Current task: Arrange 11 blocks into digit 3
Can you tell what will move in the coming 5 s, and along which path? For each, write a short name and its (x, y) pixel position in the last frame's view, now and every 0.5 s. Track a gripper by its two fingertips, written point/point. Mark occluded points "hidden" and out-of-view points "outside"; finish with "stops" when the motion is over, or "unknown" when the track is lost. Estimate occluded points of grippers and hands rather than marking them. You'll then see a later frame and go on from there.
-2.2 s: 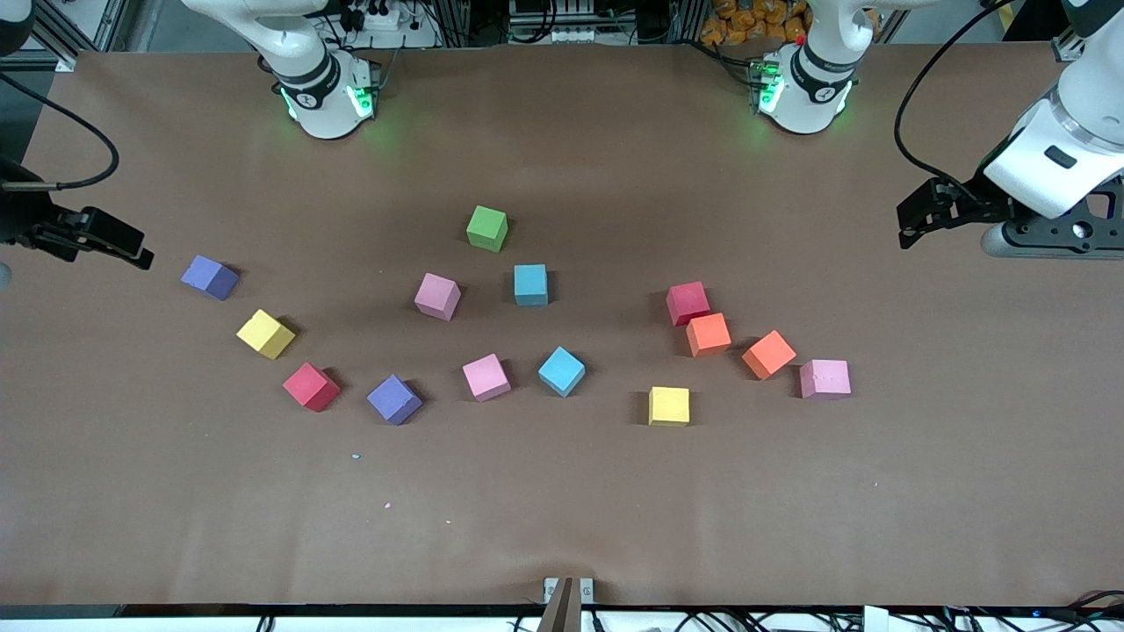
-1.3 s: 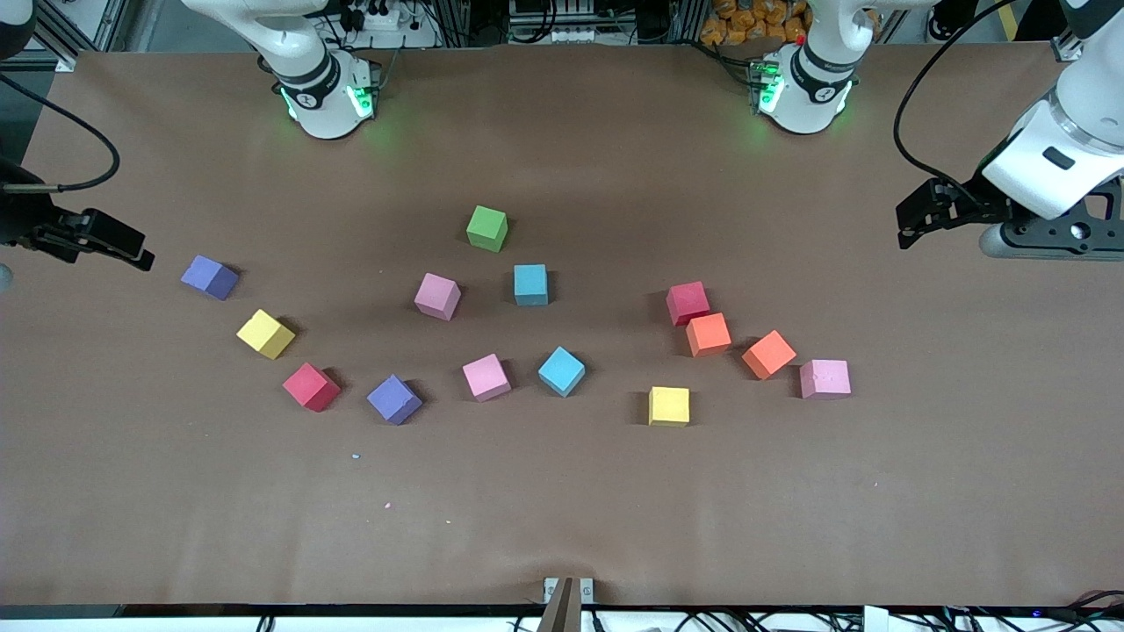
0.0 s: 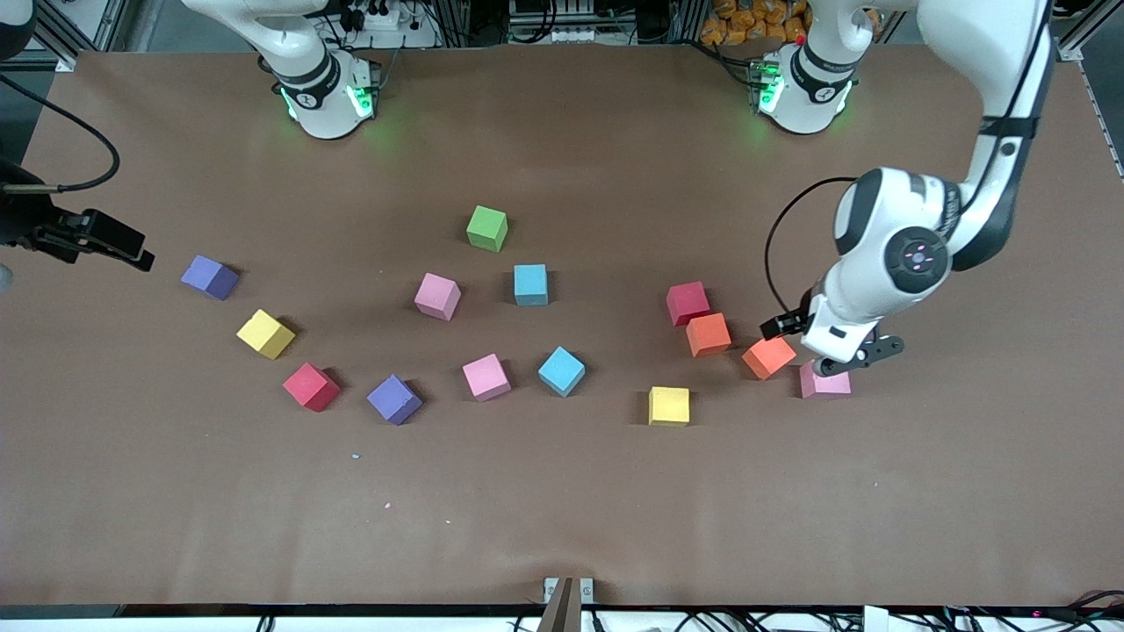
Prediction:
orange cube: (767, 355) (766, 356) (765, 358) (766, 361) (742, 349) (671, 296) (588, 228) (549, 214) (535, 211) stops
robot's left gripper: (773, 335)/(820, 318) (755, 350)/(795, 327) (753, 362)/(789, 337) (751, 363)/(783, 341) (748, 364)/(773, 348) (641, 293)/(670, 283) (570, 226)/(599, 221) (526, 209)/(553, 207) (515, 208)/(546, 206) (502, 214)/(545, 208) (494, 233)/(535, 212)
robot's right gripper: (81, 257)/(149, 264) (80, 259)/(148, 266) (116, 275)/(183, 279) (179, 294)/(243, 266) (154, 335)/(202, 285) (202, 358)/(238, 304) (233, 356)/(263, 305) (268, 373)/(292, 326) (271, 382)/(293, 335) (263, 389)/(283, 340) (267, 386)/(284, 336)

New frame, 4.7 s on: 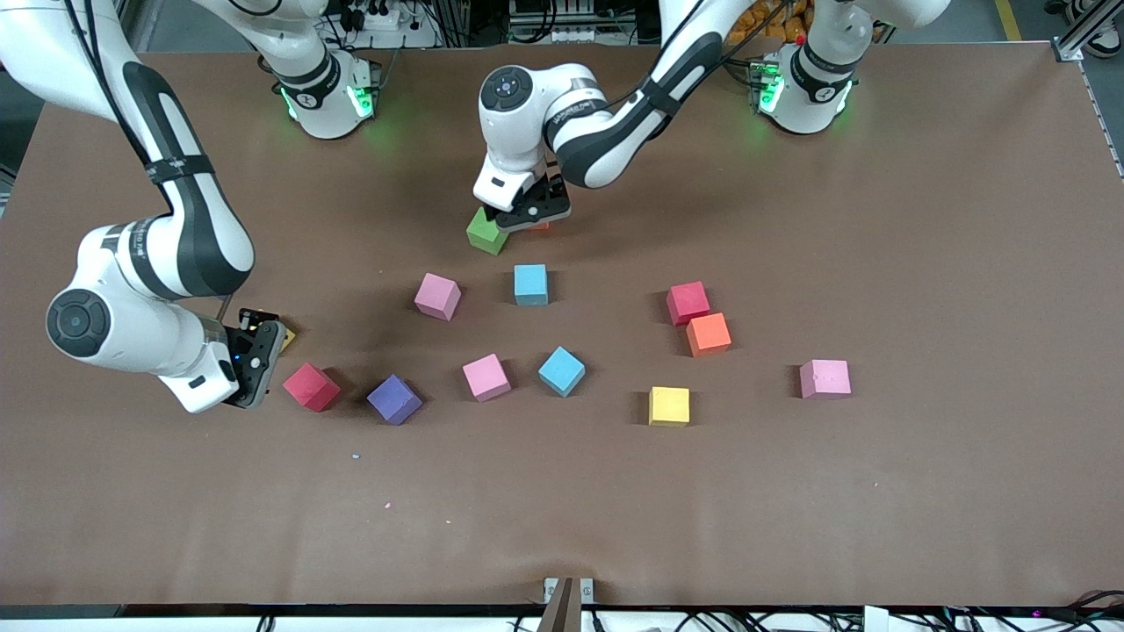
green cube: (488, 230) (488, 230) (490, 231) (490, 232) (489, 233) (488, 233) (487, 234) (490, 238) (525, 250) (557, 237) (575, 222)
red cube: (311, 386) (311, 386) (312, 388) (314, 389) (314, 390) (314, 390) (315, 389) (316, 388) (321, 382) (337, 356) (365, 320)
robot's left gripper: (505, 225)/(548, 213) (492, 234)/(527, 207) (486, 238)/(511, 205) (474, 248)/(498, 215) (475, 247)/(499, 216) (468, 246)/(493, 213) (476, 248)/(501, 217) (476, 246)/(491, 225) (537, 273)/(544, 246) (580, 258)/(581, 230) (578, 236)/(577, 211)
robot's right gripper: (264, 388)/(281, 338) (272, 385)/(288, 336) (284, 398)/(303, 352) (295, 402)/(316, 358) (293, 405)/(315, 362) (299, 405)/(322, 363) (303, 402)/(320, 367) (307, 398)/(317, 373) (310, 399)/(316, 373) (325, 377)/(328, 350) (356, 337)/(355, 310)

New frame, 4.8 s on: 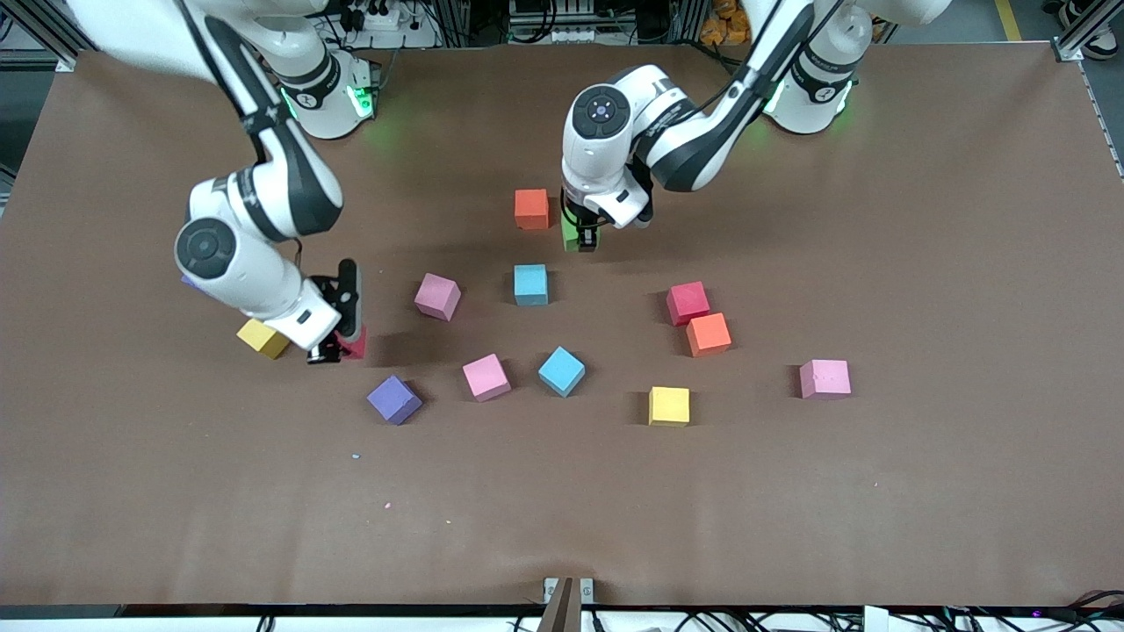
green cube: (578, 228) (570, 212) (567, 209) (566, 210) stops
red cube: (348, 339) (397, 287) (448, 244) (482, 219) (482, 218) (469, 225) (472, 221) (481, 215) (489, 212) stops
robot's left gripper: (583, 244)/(582, 218) (569, 220)/(570, 196) (569, 223)/(571, 200) (568, 223)/(570, 200) (561, 223)/(564, 201) (558, 228)/(561, 205) (560, 235)/(565, 204) (557, 235)/(563, 196) (559, 224)/(565, 183) (594, 266)/(602, 222) (655, 312)/(670, 268)
robot's right gripper: (343, 353)/(344, 325) (390, 304)/(386, 277) (457, 254)/(451, 229) (495, 222)/(486, 200) (492, 225)/(484, 204) (473, 236)/(469, 214) (472, 234)/(470, 211) (485, 224)/(481, 202) (491, 221)/(487, 199) stops

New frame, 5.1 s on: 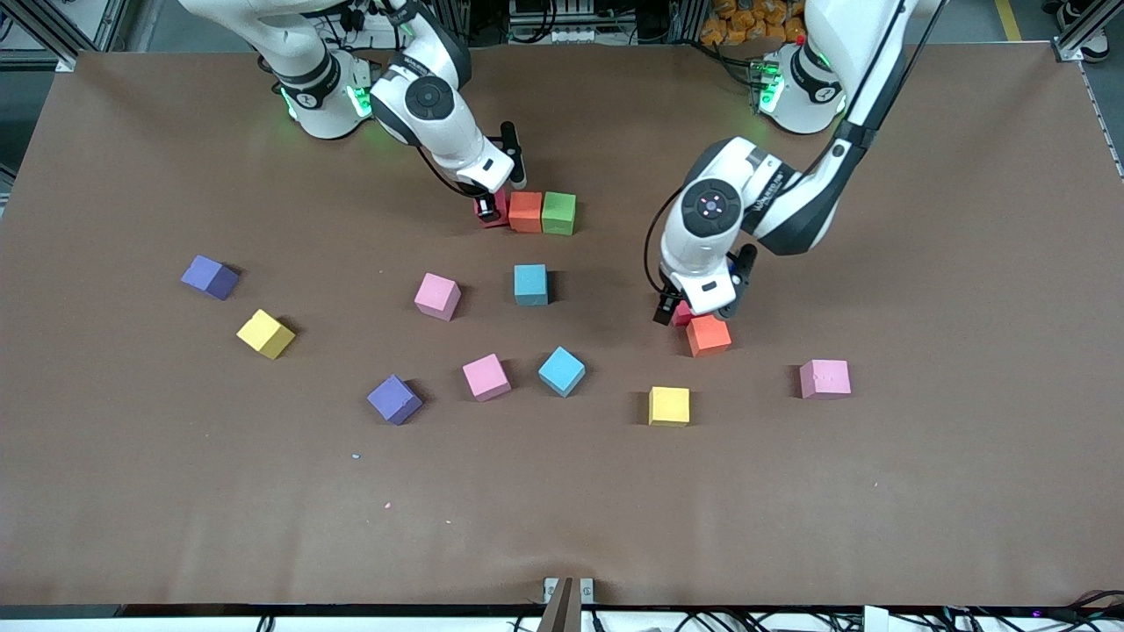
robot's left gripper: (664, 313)/(680, 270) (672, 313)/(702, 280) (675, 317)/(712, 291) (675, 318)/(712, 293) (678, 321)/(715, 295) (694, 329)/(730, 301) (704, 331)/(740, 301) (698, 327)/(734, 299) (695, 325)/(732, 297) (686, 320)/(723, 293) (679, 316)/(717, 290)
robot's right gripper: (494, 217)/(490, 195) (497, 216)/(493, 195) (497, 216)/(493, 195) (497, 217)/(494, 196) (495, 221)/(492, 199) (496, 221)/(493, 200) (497, 225)/(493, 199) (496, 227)/(492, 200) (493, 235)/(489, 199) (480, 235)/(476, 197) (479, 235)/(475, 198)

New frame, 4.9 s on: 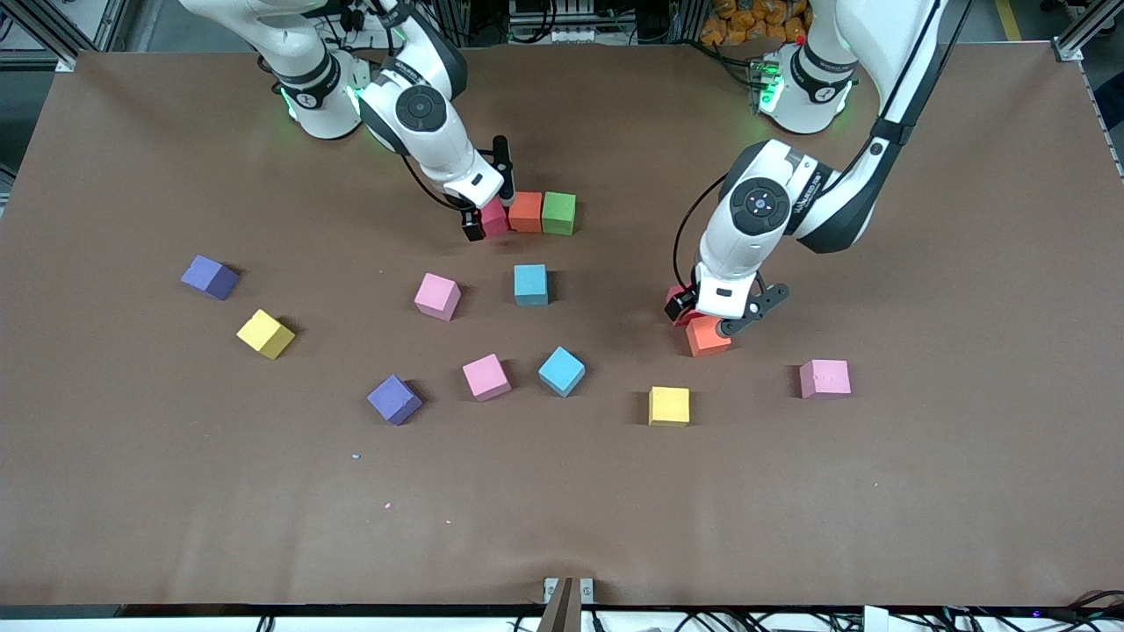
robot's right gripper: (480, 235)/(475, 198) (478, 232)/(473, 197) (479, 229)/(475, 196) (480, 225)/(478, 198) (481, 224)/(481, 197) (483, 223)/(484, 196) (484, 224)/(485, 195) (483, 228)/(485, 188) (480, 232)/(481, 191) (445, 270)/(444, 226) (421, 308)/(426, 263)

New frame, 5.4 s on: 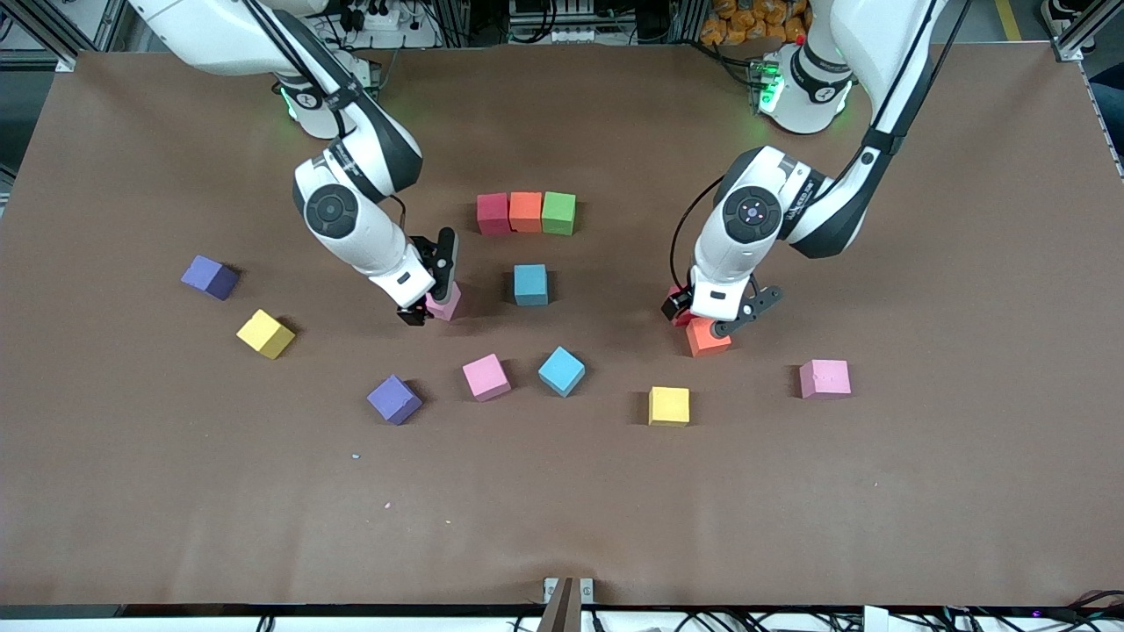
robot's right gripper: (428, 315)/(434, 271) (422, 319)/(430, 275) (388, 341)/(409, 295) (351, 370)/(380, 327) (342, 351)/(382, 319) (351, 342)/(397, 322) (377, 318)/(422, 317) (396, 313)/(439, 317) (399, 308)/(441, 313) (412, 301)/(454, 307) (422, 303)/(447, 307)

